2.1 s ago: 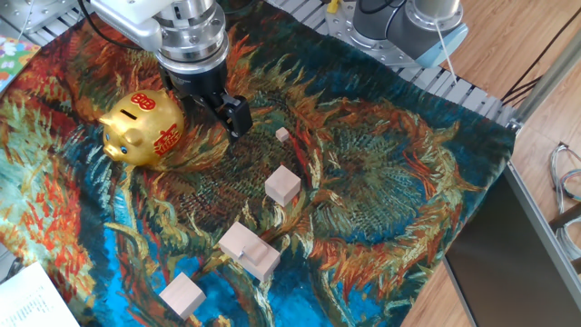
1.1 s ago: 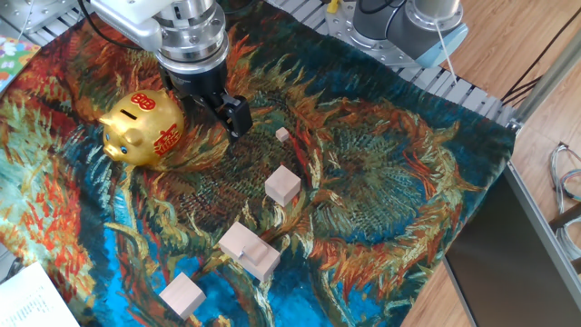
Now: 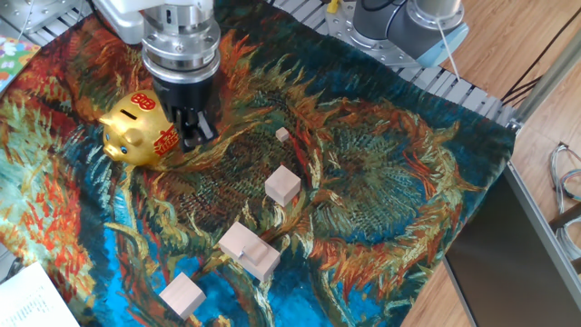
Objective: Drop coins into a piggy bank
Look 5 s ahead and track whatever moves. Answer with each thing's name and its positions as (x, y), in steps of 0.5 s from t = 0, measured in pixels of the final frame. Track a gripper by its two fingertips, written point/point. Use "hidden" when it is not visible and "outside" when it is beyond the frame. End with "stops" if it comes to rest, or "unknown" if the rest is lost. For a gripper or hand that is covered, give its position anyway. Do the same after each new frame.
gripper: (188, 148)/(188, 147) (183, 157)/(183, 156) (174, 165)/(173, 165) (183, 169)/(182, 169) (193, 177)/(192, 177) (198, 177)/(198, 177) (195, 179)/(194, 179) (191, 174)/(191, 174) (189, 172)/(189, 171) (186, 169)/(186, 169) (199, 182)/(194, 178)

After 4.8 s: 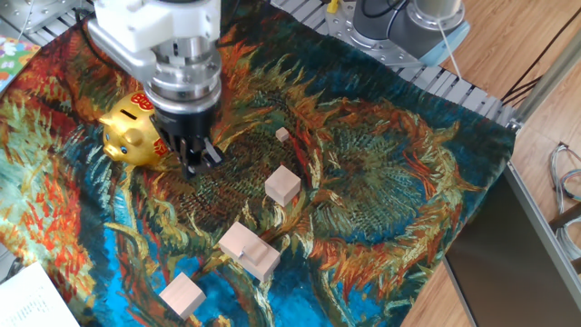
gripper: (191, 174)/(190, 173) (208, 187)/(191, 175) (224, 194)/(195, 177) (224, 195)/(195, 180) (224, 198)/(196, 182) (222, 205)/(195, 189) (227, 188)/(201, 172) (224, 188)/(197, 173) (222, 195)/(195, 180) (226, 224)/(199, 208) (233, 226)/(204, 209)

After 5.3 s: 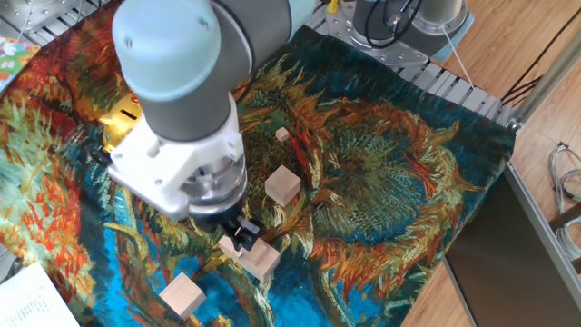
gripper: (241, 242)/(212, 224) (240, 247)/(210, 230) (236, 265)/(208, 248) (234, 271)/(207, 253) (238, 270)/(211, 253) (239, 267)/(213, 250) (248, 258)/(222, 240) (251, 255)/(225, 236) (248, 262)/(223, 243) (246, 263)/(222, 244) (245, 267)/(222, 248)

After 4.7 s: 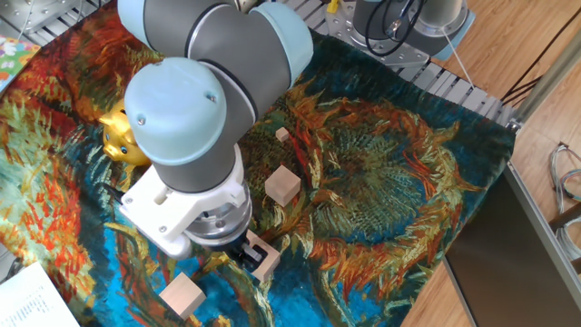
gripper: (245, 262)/(221, 243) (243, 269)/(221, 251) (242, 267)/(219, 250) (240, 269)/(217, 252) (238, 270)/(217, 253) (238, 270)/(219, 255) stops

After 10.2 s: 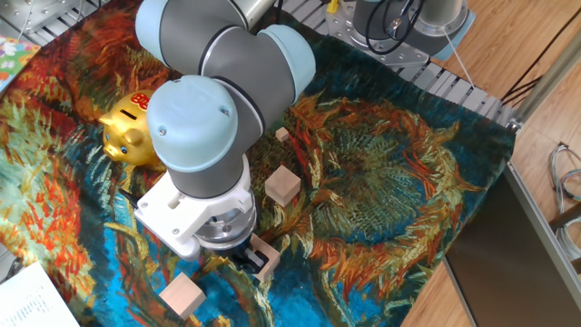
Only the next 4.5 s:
gripper: (244, 266)/(229, 253) (244, 266)/(229, 254) (245, 266)/(230, 254) (245, 265)/(230, 253) (245, 266)/(230, 254) (245, 266)/(231, 254) (244, 265)/(231, 254) (243, 265)/(232, 256) (235, 258)/(234, 258) (232, 254)/(232, 253)

